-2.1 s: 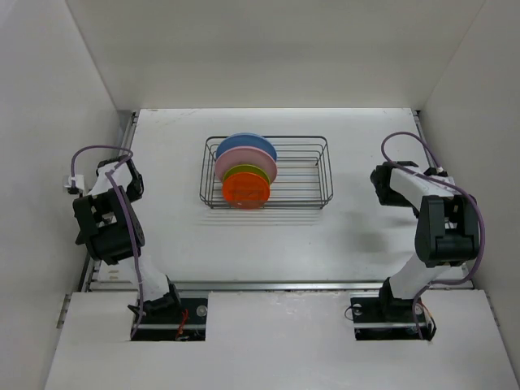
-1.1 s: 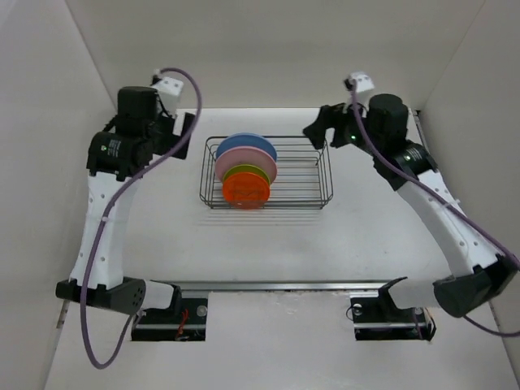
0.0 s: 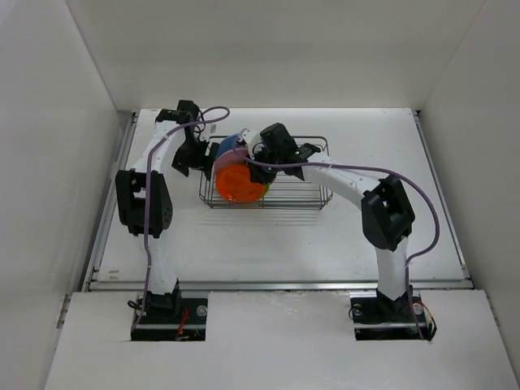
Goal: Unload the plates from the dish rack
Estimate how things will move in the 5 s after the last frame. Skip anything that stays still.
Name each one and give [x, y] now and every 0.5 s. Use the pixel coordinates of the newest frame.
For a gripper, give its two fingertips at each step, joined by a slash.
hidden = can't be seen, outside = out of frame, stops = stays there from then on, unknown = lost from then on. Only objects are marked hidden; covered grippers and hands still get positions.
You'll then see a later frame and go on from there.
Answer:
wire dish rack: [266, 172] [261, 173] [254, 173] [250, 172] stops
small orange plate: [240, 183] [290, 178] [344, 174] [345, 183] [341, 186] stops
small green plate: [246, 182] [241, 182] [235, 182] [230, 181] [229, 181] [229, 181] [225, 174] [267, 121] [319, 142] [342, 184] [340, 185]
large pink plate: [245, 169] [240, 169] [235, 168] [230, 168] stops
large blue plate: [246, 155] [241, 155] [236, 154] [231, 154] stops
robot's left gripper: [191, 175]/[210, 179] [203, 177]/[205, 177] [196, 175]/[197, 175] [188, 175]/[189, 175] stops
robot's right gripper: [252, 179]/[253, 178] [268, 136]/[270, 134] [360, 170]/[362, 171] [348, 190]/[354, 200] [318, 156]/[340, 160] [227, 171]/[236, 161] [238, 170]/[238, 170] [262, 115]/[262, 115] [353, 183]/[353, 184] [352, 175]/[371, 190] [252, 175]/[273, 163]

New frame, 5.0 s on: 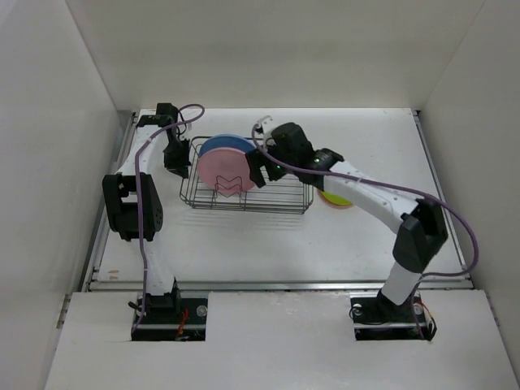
large pink plate: [228, 171] [226, 159] [234, 155] [261, 192] [276, 252] [273, 248] stops
large blue plate: [229, 156] [225, 156] hidden [223, 154] [223, 154] [223, 154] [223, 154] [223, 153] [229, 135] [241, 127] [258, 215]
robot's right gripper: [252, 175]/[273, 162] [245, 147]/[246, 146] [250, 130]/[251, 130] [283, 192]/[284, 192] [301, 233]/[302, 233] [288, 225]/[301, 217] [229, 139]/[252, 123] [240, 149]/[242, 148] [249, 138]/[252, 137] [270, 106]/[273, 105] [288, 231]/[289, 229]

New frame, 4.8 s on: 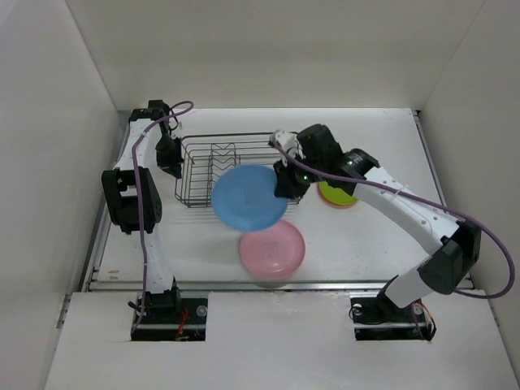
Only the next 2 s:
large blue plate: [249, 197] [273, 246] stops
robot's left gripper: [180, 177]/[181, 177] [180, 177]/[181, 177] [166, 175]/[183, 173] [85, 151]/[117, 136] [83, 163]/[114, 147]
robot's right gripper: [274, 194]/[276, 192] [289, 240]/[303, 229] [318, 169]/[351, 165] [456, 153]/[487, 183] [442, 154]/[474, 180]

